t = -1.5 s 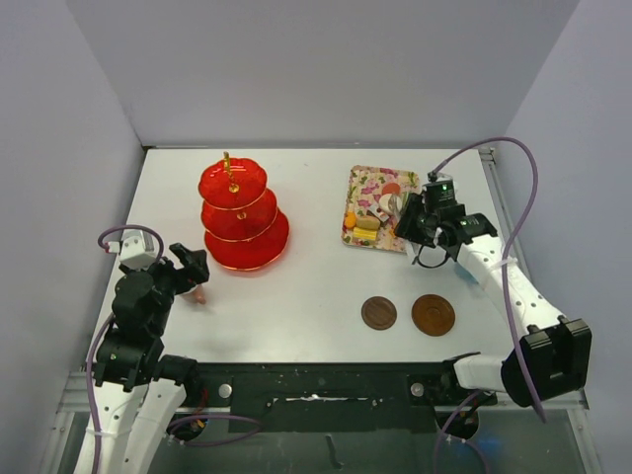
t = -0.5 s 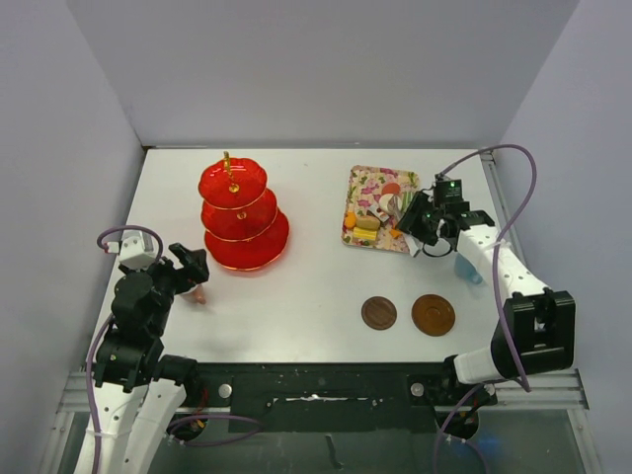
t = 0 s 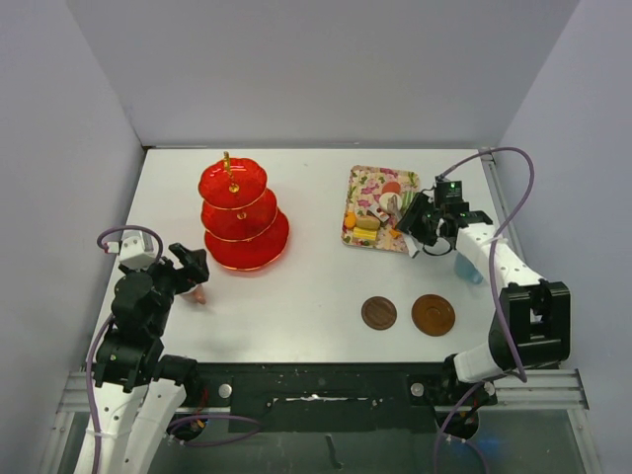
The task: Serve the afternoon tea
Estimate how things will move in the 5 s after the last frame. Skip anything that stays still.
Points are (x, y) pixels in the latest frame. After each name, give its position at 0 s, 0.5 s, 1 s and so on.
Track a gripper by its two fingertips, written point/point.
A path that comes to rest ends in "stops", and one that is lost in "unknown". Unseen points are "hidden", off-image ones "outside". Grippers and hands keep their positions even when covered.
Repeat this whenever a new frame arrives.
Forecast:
metal serving tongs: (404, 224) (403, 219) (403, 214) (402, 212) (401, 212) (402, 212) (404, 211) (408, 210) (407, 209) (398, 205) (397, 211)
robot's right gripper: (397, 229)/(410, 236) (392, 227)/(404, 234) (395, 214)/(407, 221) (393, 217)/(406, 224) (396, 217)/(407, 223) (397, 215)/(406, 220) (398, 215)/(406, 220) (400, 212)/(408, 217) (400, 212)/(410, 216) (392, 211)/(406, 213) (392, 216)/(408, 216)

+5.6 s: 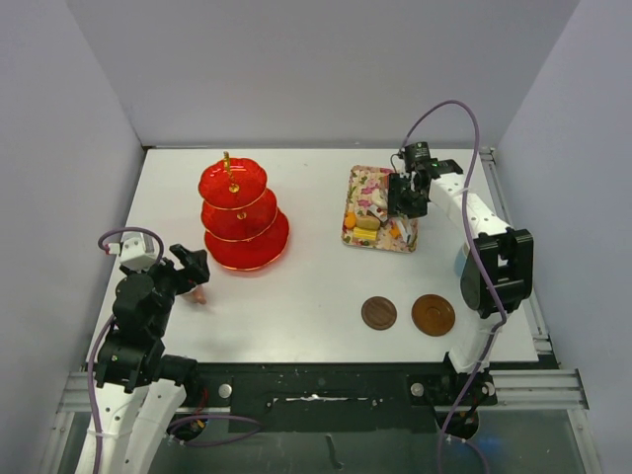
metal serving tongs: (397, 212) (397, 200) (394, 201) (393, 207) (394, 208) (394, 211) (393, 211) (392, 206) (391, 206) (393, 201) (393, 197)
robot's right gripper: (390, 217)/(405, 217) (390, 205)/(405, 206) (387, 209)/(402, 210) (386, 215)/(403, 216) (388, 215)/(405, 216) (387, 218)/(405, 219) (386, 215)/(403, 215) (386, 216)/(404, 216) (384, 215)/(403, 216) (386, 215)/(401, 215) (389, 204)/(404, 205)

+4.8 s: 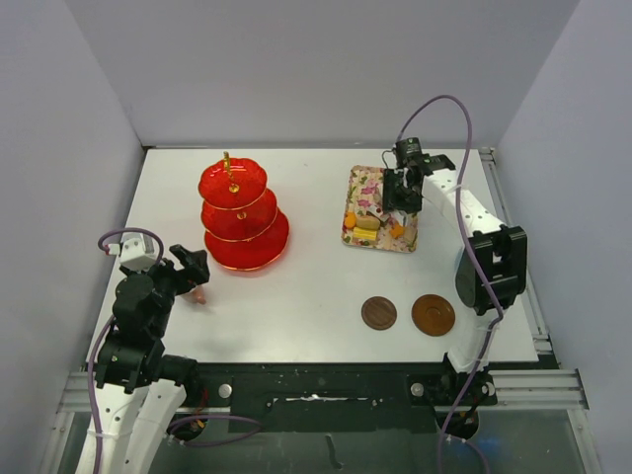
metal serving tongs: (393, 199) (393, 194) (353, 216) (320, 245) (292, 259) (268, 265) (259, 261) (252, 257) (246, 262) (241, 260) (240, 257)
white donut: hidden (386, 179) (341, 197) (299, 225) (272, 239) (251, 245) hidden hidden hidden hidden hidden
robot's right gripper: (387, 212)/(402, 212) (387, 201)/(402, 202) (349, 225)/(364, 224) (316, 254)/(331, 250) (290, 274)/(304, 268) (262, 269)/(277, 263) (248, 272)/(262, 267) (241, 265)/(256, 261) (240, 274)/(255, 268) (235, 266)/(250, 261) (234, 263)/(249, 258)

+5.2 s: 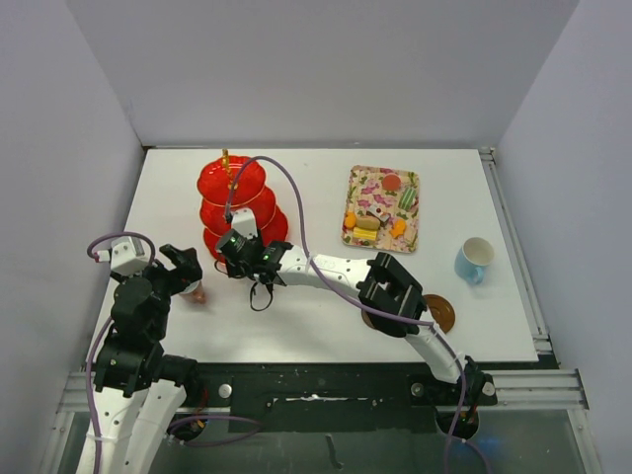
metal serving tongs: (240, 256) (241, 257) (243, 263) (244, 270) (244, 269) stops
robot's right gripper: (233, 263)/(249, 258) (231, 266)/(250, 260) (233, 266)/(252, 260) (238, 276)/(256, 270) (234, 260)/(253, 255) (233, 264)/(252, 258) (230, 274)/(260, 264) (231, 276)/(260, 269) (230, 274)/(256, 268) (235, 270)/(258, 265) (237, 271)/(258, 265)

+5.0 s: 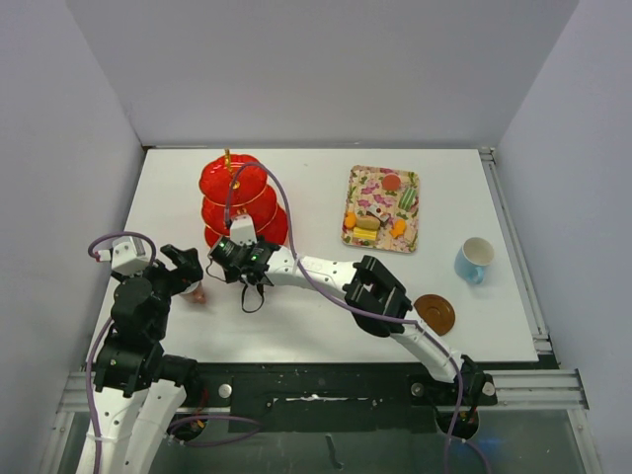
metal serving tongs: (240, 266) (240, 266) (240, 268) (240, 264) (243, 269) (247, 274) (246, 276) (245, 284) (242, 291) stops
robot's left gripper: (162, 261)/(193, 248) (162, 261)/(193, 248) (162, 261)/(193, 248) (162, 261)/(193, 248) (162, 261)/(193, 248) (162, 261)/(193, 249) (162, 261)/(193, 249) (162, 261)/(193, 249) (162, 261)/(193, 249) (154, 267)/(185, 251) (138, 276)/(167, 254)
robot's right gripper: (236, 270)/(258, 265) (240, 271)/(257, 265) (242, 275)/(257, 269) (240, 268)/(255, 263) (239, 273)/(257, 269) (243, 275)/(261, 271) (239, 268)/(259, 264) (247, 281)/(275, 274) (227, 293)/(259, 281) (228, 298)/(259, 285) (235, 296)/(264, 286)

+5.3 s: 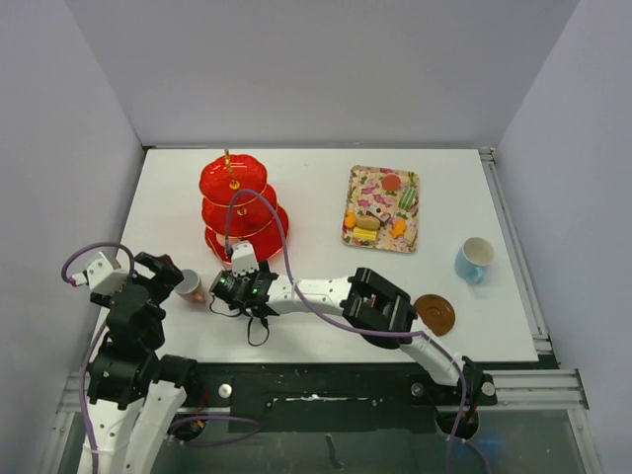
metal serving tongs: (239, 289) (243, 283) (247, 276) (262, 282) (278, 288) (301, 283) (323, 275) (353, 260) (391, 237) stops
robot's left gripper: (137, 278)/(165, 255) (137, 278)/(165, 255) (137, 278)/(165, 255) (138, 277)/(166, 255) (140, 275)/(168, 254) (143, 270)/(172, 251) (148, 270)/(178, 253) stops
robot's right gripper: (240, 293)/(263, 286) (245, 287)/(260, 282) (243, 285)/(258, 279) (245, 298)/(259, 292) (275, 303)/(290, 297) (297, 306)/(312, 301) (317, 292)/(332, 288) (342, 278)/(358, 276) (386, 250)/(402, 252) (384, 248)/(399, 250) (382, 252)/(397, 254)

